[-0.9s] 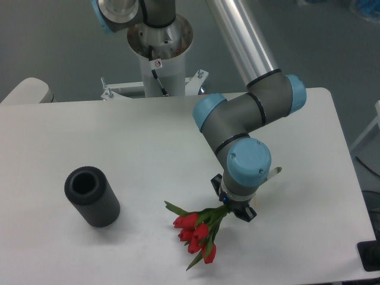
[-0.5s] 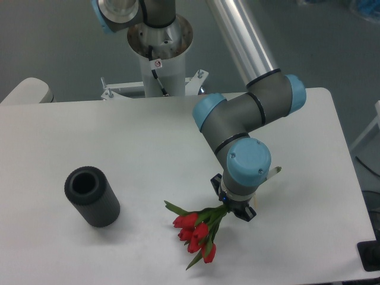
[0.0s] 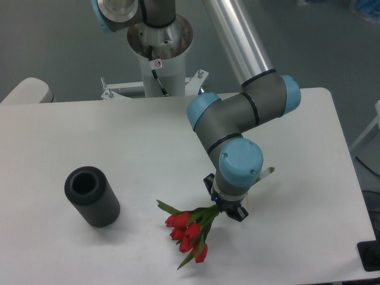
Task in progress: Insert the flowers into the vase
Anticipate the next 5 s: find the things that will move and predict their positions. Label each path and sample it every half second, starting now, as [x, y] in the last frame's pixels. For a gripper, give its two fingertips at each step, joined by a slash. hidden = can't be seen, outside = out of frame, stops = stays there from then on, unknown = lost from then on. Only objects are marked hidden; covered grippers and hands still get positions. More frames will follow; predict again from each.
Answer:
red tulip bouquet: [204, 220] [184, 221] [152, 230] [120, 240] [86, 231] [56, 202] [39, 177] [30, 170] [32, 176] [40, 183] [47, 188]
gripper: [221, 207]/[220, 206] [202, 205]/[201, 205] [171, 213]/[171, 213] [143, 230]/[143, 230] [111, 223]/[111, 223] [74, 202]/[74, 202] [49, 174]/[49, 174] [38, 173]/[38, 172] [42, 182]/[42, 181] [55, 184]/[54, 183] [61, 190]/[59, 186]

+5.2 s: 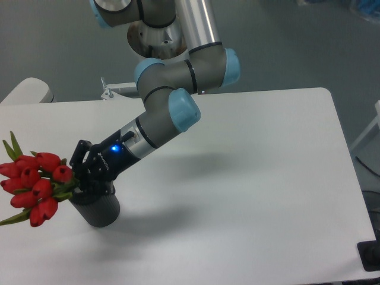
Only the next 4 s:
red tulip bouquet: [50, 191] [60, 190] [71, 188] stops
gripper: [66, 194]/[62, 186] [85, 199]/[75, 178] [113, 205]/[93, 173] [147, 207]/[123, 176] [190, 215]/[162, 187] [229, 221]/[199, 199] [241, 224]/[214, 200] [249, 223]/[226, 197] [249, 224]/[230, 196]

